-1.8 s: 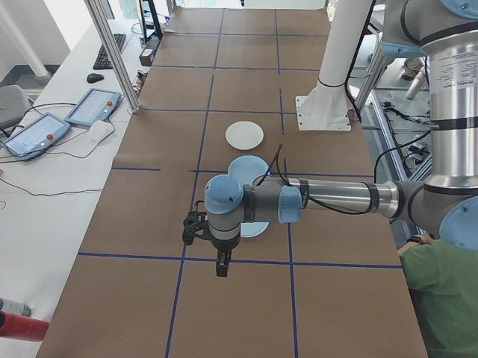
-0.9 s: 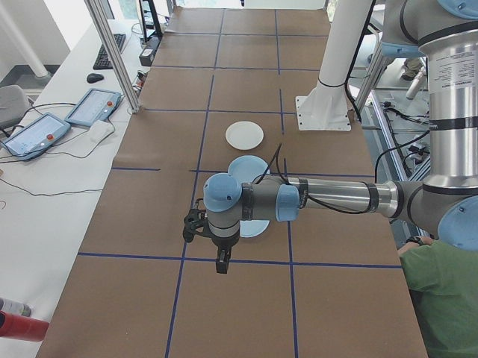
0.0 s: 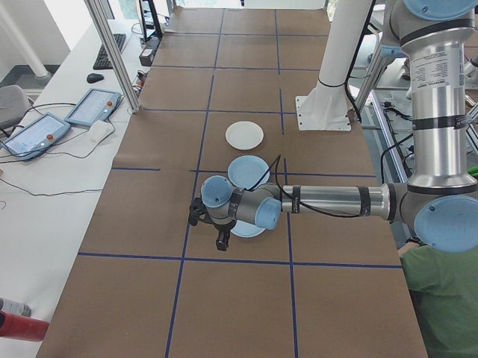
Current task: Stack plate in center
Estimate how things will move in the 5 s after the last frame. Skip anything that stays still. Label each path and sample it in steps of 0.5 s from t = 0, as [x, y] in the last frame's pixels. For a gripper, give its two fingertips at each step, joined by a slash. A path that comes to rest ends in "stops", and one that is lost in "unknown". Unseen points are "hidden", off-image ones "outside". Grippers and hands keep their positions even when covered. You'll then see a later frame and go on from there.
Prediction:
light blue plate: [248, 218] [248, 218] [248, 218] [248, 217] [248, 217] [249, 216] [253, 211] [251, 194] [249, 178] [248, 169] [248, 167]
black robot gripper: [221, 251]/[223, 243] [228, 253]/[231, 245] [235, 255]/[238, 246] [236, 254]/[239, 245] [237, 251]/[240, 244] [238, 249]/[240, 242] [242, 245]/[243, 239] [238, 229]/[240, 223] [236, 213]/[238, 207] [241, 198]/[243, 193] [243, 191]/[245, 186]

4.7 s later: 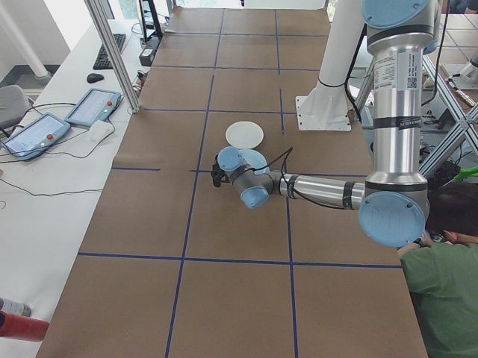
black robot gripper: [243, 191]/[245, 186] [243, 192]/[245, 186] [243, 192]/[245, 186] [244, 175]/[247, 168] [246, 154]/[249, 147] [248, 150]/[249, 143] [249, 147]/[250, 141] [249, 145]/[251, 140] [249, 145]/[250, 140] [249, 146]/[250, 142] [248, 150]/[249, 146]

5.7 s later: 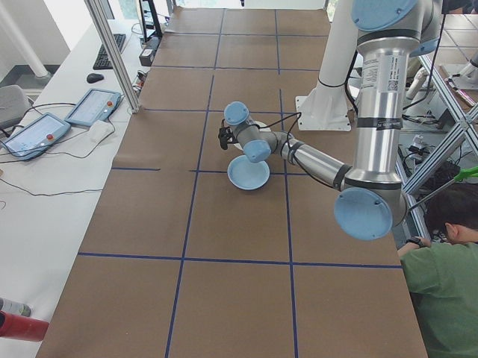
white plate: [252, 136] [253, 152] [252, 160] [250, 164] [249, 168] stops
black robot gripper: [247, 155]/[249, 151] [248, 174]/[249, 169] [247, 183]/[248, 178] [245, 187]/[247, 181] [243, 190]/[245, 185] [242, 193]/[245, 186] [235, 203]/[238, 195] [212, 231]/[215, 223] [205, 252]/[207, 244] [205, 263]/[207, 255] [207, 264]/[209, 257]

